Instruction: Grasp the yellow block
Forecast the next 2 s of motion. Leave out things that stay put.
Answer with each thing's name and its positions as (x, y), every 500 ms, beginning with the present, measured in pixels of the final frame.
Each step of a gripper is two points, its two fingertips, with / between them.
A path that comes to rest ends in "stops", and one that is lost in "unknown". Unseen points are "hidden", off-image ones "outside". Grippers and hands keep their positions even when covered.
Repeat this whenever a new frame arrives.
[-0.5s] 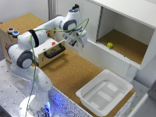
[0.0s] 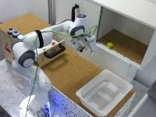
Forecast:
gripper: (91, 51)/(86, 47) (99, 52)/(93, 47) (103, 48)/(98, 43) (109, 45)/(103, 41) (112, 44)/(107, 39)

